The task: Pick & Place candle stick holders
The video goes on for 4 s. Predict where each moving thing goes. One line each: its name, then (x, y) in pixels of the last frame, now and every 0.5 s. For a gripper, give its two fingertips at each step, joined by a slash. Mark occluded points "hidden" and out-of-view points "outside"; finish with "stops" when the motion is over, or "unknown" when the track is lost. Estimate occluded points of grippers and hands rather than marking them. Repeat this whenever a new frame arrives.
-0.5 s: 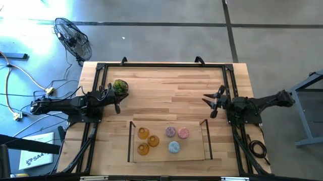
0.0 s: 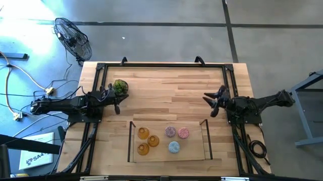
robot's left gripper: (129, 95)/(129, 95) (129, 96)/(129, 96) (130, 99)/(130, 99) (130, 101)/(130, 101) (130, 106)/(130, 106) stops

